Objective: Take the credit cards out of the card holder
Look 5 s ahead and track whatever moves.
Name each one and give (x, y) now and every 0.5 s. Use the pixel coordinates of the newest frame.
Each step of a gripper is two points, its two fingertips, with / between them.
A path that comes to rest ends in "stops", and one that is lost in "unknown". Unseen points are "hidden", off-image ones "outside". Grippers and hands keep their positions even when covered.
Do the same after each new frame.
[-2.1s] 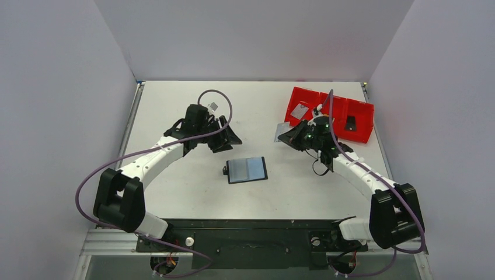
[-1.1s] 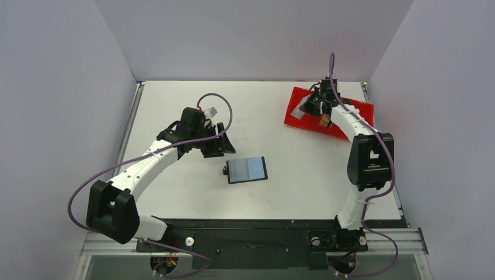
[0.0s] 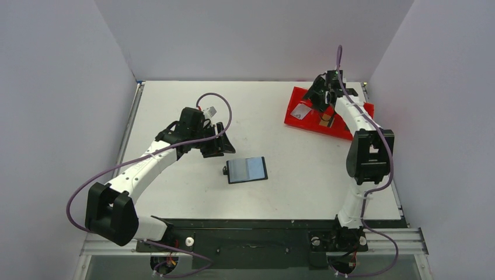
robot's left gripper: (225, 153)/(234, 150) (224, 157)/(233, 154) (222, 161)/(231, 158) (215, 161)/(225, 157) (213, 161)/(223, 158) (212, 161)/(222, 157) (212, 162)/(222, 158) (213, 163)/(222, 159) (216, 164)/(226, 161) (227, 169)/(237, 166) (229, 170)/(236, 167)
robot's right gripper: (302, 98)/(309, 105) (291, 106)/(301, 113) (269, 134)/(281, 139) (248, 157)/(262, 159) (237, 169)/(249, 170) (236, 172)/(247, 172) (237, 173)/(245, 173) (241, 172)/(243, 172) stops

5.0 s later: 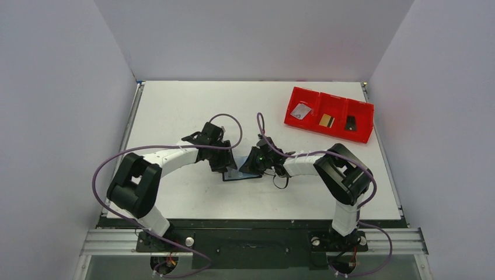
robot's left gripper: (229, 170)/(236, 168) (229, 170)/(235, 169) (234, 170)/(234, 170) (235, 169)/(235, 169) (238, 168)/(238, 168) (247, 164)/(252, 163) (251, 167)/(259, 165) (253, 166)/(263, 164) (238, 157)/(247, 155) (231, 167)/(233, 166) (231, 167)/(231, 167)
robot's right gripper: (240, 171)/(240, 171) (240, 171)/(240, 171) (240, 171)/(240, 171) (240, 167)/(246, 169) (250, 159)/(259, 162) (260, 158)/(269, 162) (267, 157)/(277, 161) (269, 156)/(278, 160) (257, 158)/(266, 161) (242, 163)/(251, 165) (240, 165)/(246, 167)

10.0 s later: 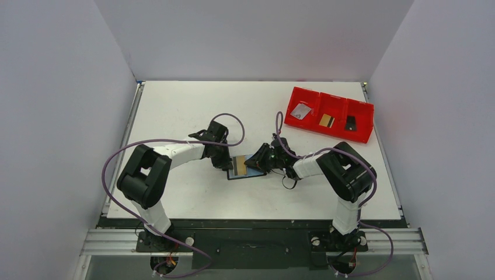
gold credit card with black stripe: (241, 165) (241, 165) (242, 165) (244, 165) (249, 164) (253, 163) (254, 157) (251, 151) (250, 147) (252, 144) (253, 141)
robot's left gripper: (232, 168)/(232, 168) (233, 167)/(233, 167) (234, 167)/(234, 167) (233, 167)/(233, 167) (234, 167)/(234, 167) (233, 166)/(233, 166) (236, 157)/(242, 155) (241, 144)/(246, 140) (246, 143)/(248, 142) (249, 139)/(249, 139) (250, 133)/(250, 133)
robot's right gripper: (245, 163)/(246, 164) (244, 164)/(245, 165) (245, 165)/(245, 165) (248, 164)/(248, 164) (254, 163)/(254, 163) (257, 161)/(257, 161) (259, 156)/(259, 156) (256, 148)/(256, 148) (254, 146)/(254, 146) (252, 142)/(254, 147) (251, 143)/(252, 145)

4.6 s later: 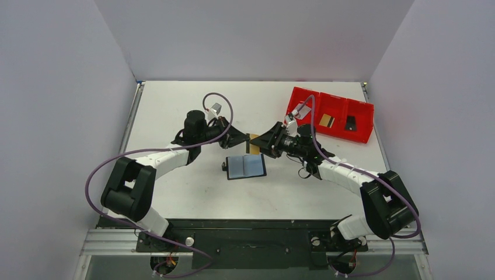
gold credit card with black stripe: (253, 144) (253, 141) (259, 136) (270, 133) hidden hidden hidden hidden (326, 119) stops
robot's left gripper: (250, 137)/(250, 137) (249, 133)/(249, 133) (247, 139)/(249, 135) (229, 148)/(236, 143) (222, 154)/(231, 150) (221, 153)/(230, 150) (221, 153)/(230, 150) (221, 154)/(230, 150) (221, 155)/(230, 152) (220, 158)/(229, 154) (217, 159)/(226, 155)
robot's right gripper: (251, 142)/(253, 146) (251, 143)/(252, 145) (254, 145)/(254, 145) (281, 134)/(281, 134) (322, 121)/(322, 121) (333, 111)/(333, 111) (334, 115)/(334, 115) (329, 111)/(337, 113) (320, 106)/(331, 111) (287, 126)/(300, 130) (254, 145)/(267, 148)

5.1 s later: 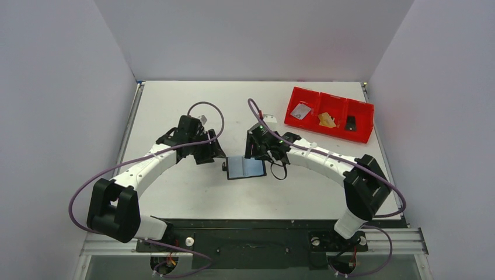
robot's left gripper: (215, 160)/(224, 156) (212, 161)/(222, 157) (212, 161)/(221, 157) (212, 161)/(221, 157) (212, 161)/(221, 157) (216, 164)/(225, 160) (223, 167)/(233, 164) (227, 168)/(234, 165) (227, 168)/(234, 166) (227, 168)/(234, 166) (234, 167)/(236, 167)
robot's right gripper: (247, 154)/(259, 155) (235, 166)/(246, 167) (232, 168)/(242, 168) (235, 168)/(242, 168) (240, 167)/(241, 167) stops

